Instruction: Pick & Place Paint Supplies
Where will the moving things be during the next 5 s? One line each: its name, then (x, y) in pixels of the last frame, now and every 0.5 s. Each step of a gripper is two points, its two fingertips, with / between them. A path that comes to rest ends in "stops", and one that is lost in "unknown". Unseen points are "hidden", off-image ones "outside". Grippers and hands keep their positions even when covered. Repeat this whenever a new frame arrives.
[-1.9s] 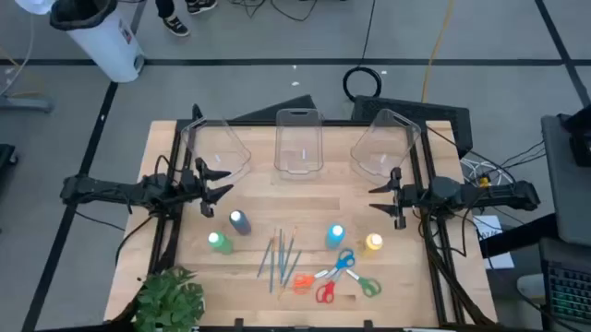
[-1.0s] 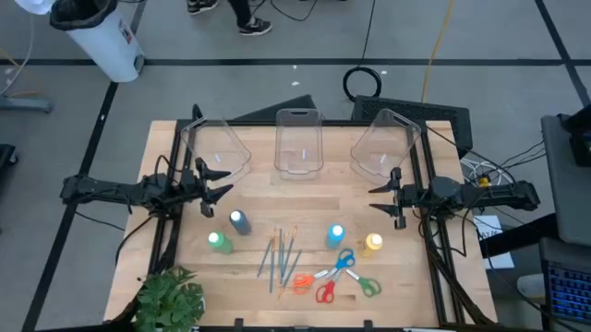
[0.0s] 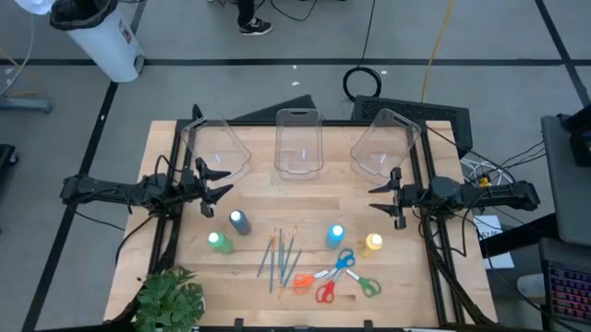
robot's right gripper: (368, 207)/(367, 196) (368, 207)/(367, 196) (368, 207)/(367, 196) (368, 207)/(367, 196) (368, 207)/(367, 196) (382, 193)/(379, 183) (385, 192)/(382, 181) (377, 210)/(369, 187) (367, 246)/(362, 222) (377, 249)/(375, 226) (376, 246)/(375, 230)

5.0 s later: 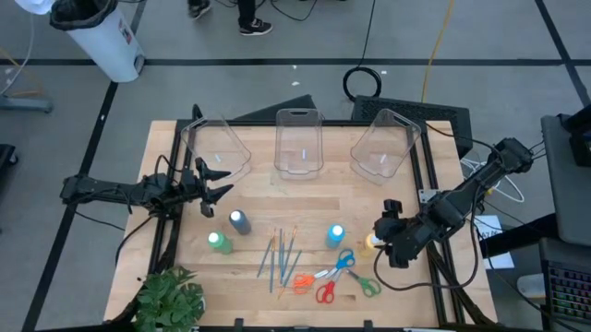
yellow paint bottle: (372, 244) (372, 245) (371, 245) (368, 235) (363, 217) (358, 200) (366, 175) (376, 148) (386, 121) stops
robot's right gripper: (376, 246)/(375, 230) (376, 244)/(375, 232) (375, 247)/(373, 234) (377, 246)/(376, 238) (374, 239)/(373, 231) (369, 199)/(370, 191) (368, 159)/(371, 154) (377, 117)/(382, 113) (389, 106)/(395, 104) (386, 106)/(391, 104) (384, 112)/(389, 109)

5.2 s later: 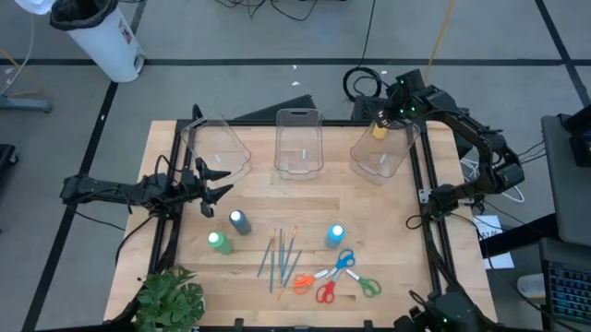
robot's right gripper: (383, 114)/(388, 111) (382, 116)/(390, 112) (388, 106)/(400, 99) (369, 126)/(376, 113) (355, 154)/(357, 139) (352, 178)/(351, 163) (355, 180)/(358, 170) (376, 203)/(375, 191) (366, 222)/(363, 210) (349, 228)/(345, 214) (382, 206)/(379, 189)

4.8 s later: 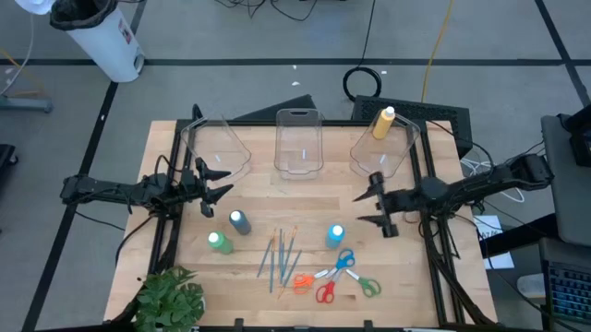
robot's right gripper: (358, 217)/(354, 201) (392, 199)/(390, 180) (331, 205)/(325, 186) (318, 226)/(314, 212) (347, 229)/(343, 215) (374, 206)/(376, 193) (354, 180)/(361, 167) (362, 183)/(366, 170) (363, 227)/(356, 213) (335, 239)/(332, 225) (334, 237)/(332, 226)

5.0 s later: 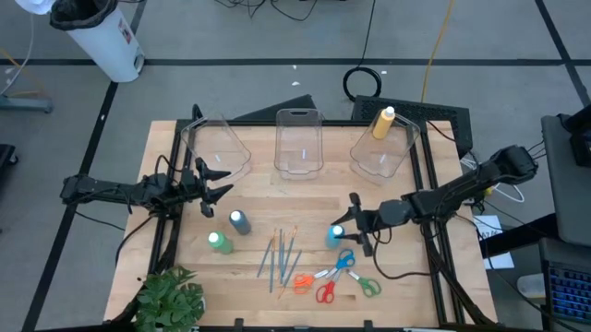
light blue paint bottle: (334, 236) (336, 231) (339, 227) (342, 226) (344, 225) (344, 227) (345, 227) (348, 235) (351, 245) (344, 219) (352, 247)
robot's right gripper: (334, 237)/(332, 226) (337, 228)/(336, 221) (340, 223)/(340, 216) (341, 224)/(340, 217) (345, 223)/(345, 217) (348, 222)/(347, 215) (350, 221)/(349, 214) (352, 225)/(350, 218) (365, 249)/(360, 242) (347, 203)/(347, 196) (367, 249)/(361, 243)

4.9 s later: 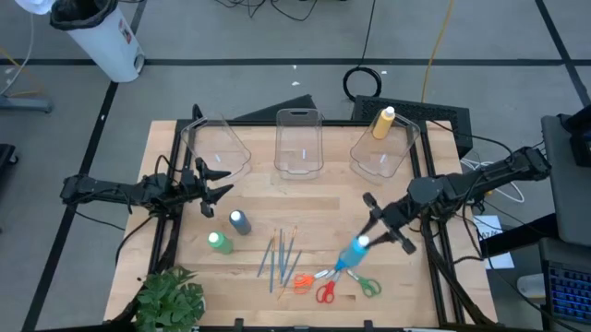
light blue paint bottle: (354, 252) (344, 227) (369, 154) (394, 133) (402, 134) stops
robot's right gripper: (365, 246)/(359, 240) (359, 239)/(355, 232) (369, 143)/(374, 137) (402, 123)/(408, 120) (403, 122)/(409, 121) (407, 124)/(413, 124) (408, 124)/(414, 123) (408, 124)/(414, 123) (404, 124)/(416, 122) (398, 125)/(410, 122) (375, 150)/(379, 143)

